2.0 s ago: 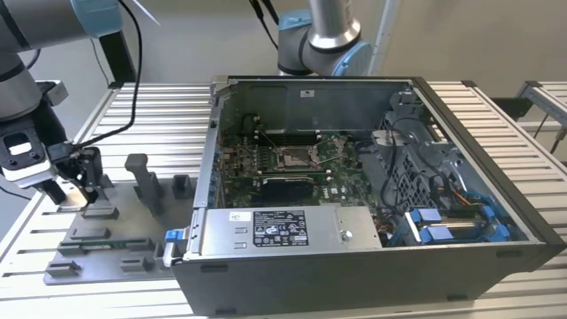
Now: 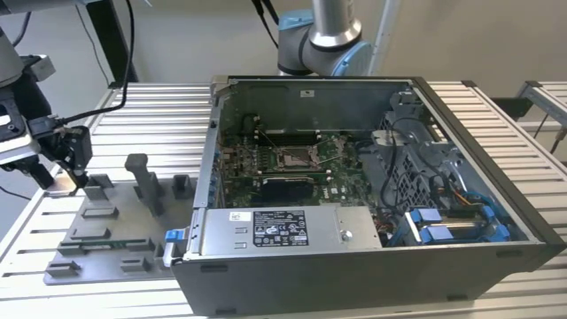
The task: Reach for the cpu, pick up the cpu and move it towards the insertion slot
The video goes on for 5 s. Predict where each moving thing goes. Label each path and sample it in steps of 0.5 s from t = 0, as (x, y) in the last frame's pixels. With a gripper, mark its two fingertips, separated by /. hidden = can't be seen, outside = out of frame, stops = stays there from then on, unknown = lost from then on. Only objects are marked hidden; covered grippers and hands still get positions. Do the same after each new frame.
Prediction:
square silver CPU: (62, 184) (59, 180) (56, 176) (53, 172) (49, 168) (46, 164) (42, 160) (38, 155) (36, 152) (33, 148) (30, 144)
gripper: (64, 182)/(64, 182) (62, 178)/(62, 178) (59, 174)/(59, 174) (56, 170)/(56, 170) (53, 166)/(53, 166) (51, 163)/(51, 163) (48, 158)/(48, 158) (44, 153)/(44, 153) (41, 148)/(41, 148) (38, 144)/(38, 144) (35, 140)/(35, 140)

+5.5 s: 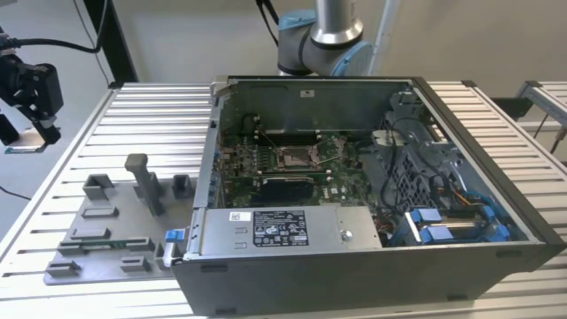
square silver CPU: (27, 141) (28, 141) (30, 141) (38, 140) (48, 140) (59, 140) (70, 139) (81, 139) (91, 138) (102, 138) (112, 137)
gripper: (35, 139)/(35, 139) (35, 139)/(35, 139) (35, 139)/(35, 139) (43, 139)/(43, 139) (54, 139)/(54, 139) (65, 139)/(65, 139) (75, 139)/(75, 139) (86, 139)/(86, 139) (97, 139)/(97, 139) (107, 139)/(107, 139) (117, 139)/(117, 139)

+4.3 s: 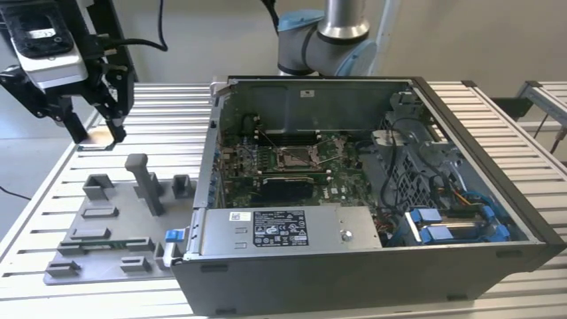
square silver CPU: (97, 138) (108, 138) (118, 137) (128, 137) (138, 136) (149, 136) (158, 136) (167, 136) (176, 136) (191, 135) (205, 135)
gripper: (103, 139)/(103, 139) (113, 139)/(113, 139) (123, 139)/(123, 139) (135, 139)/(135, 139) (145, 139)/(145, 139) (154, 139)/(154, 139) (163, 139)/(163, 139) (171, 139)/(171, 139) (181, 139)/(181, 139) (194, 139)/(194, 139) (208, 139)/(208, 139)

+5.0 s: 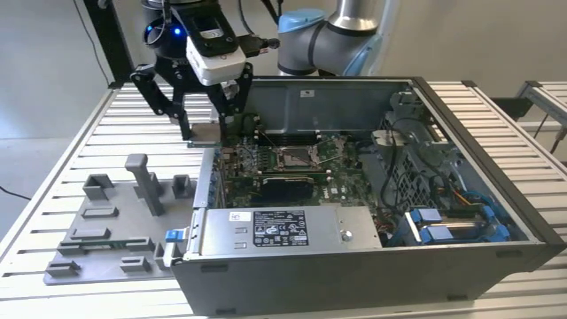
square silver CPU: (205, 135) (219, 134) (233, 134) (247, 134) (262, 134) (275, 133) (286, 133) (294, 133) (302, 132) (309, 132) (317, 132)
gripper: (208, 139)/(208, 139) (221, 139)/(221, 139) (235, 140)/(235, 140) (249, 140)/(249, 140) (263, 140)/(263, 140) (276, 140)/(276, 140) (287, 140)/(287, 140) (297, 140)/(297, 140) (308, 140)/(308, 140) (312, 140)/(312, 140) (316, 139)/(316, 139)

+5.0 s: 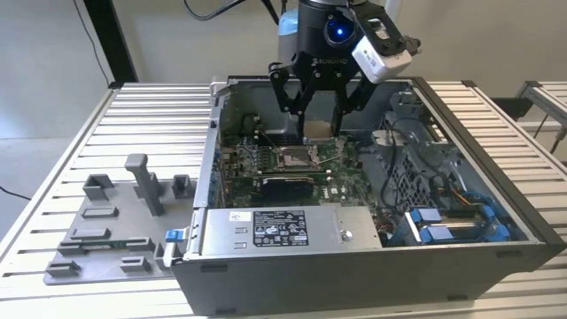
square silver CPU: (317, 132) (319, 132) (319, 132) (319, 131) (318, 129) (316, 124) (315, 119) (314, 114) (312, 109) (311, 104) (309, 100)
gripper: (316, 139)/(316, 139) (319, 139)/(319, 139) (319, 139)/(319, 139) (319, 139)/(319, 139) (318, 137)/(318, 137) (317, 132)/(317, 132) (315, 126)/(315, 126) (314, 121)/(314, 121) (313, 116)/(313, 116) (312, 112)/(312, 112) (310, 107)/(310, 107)

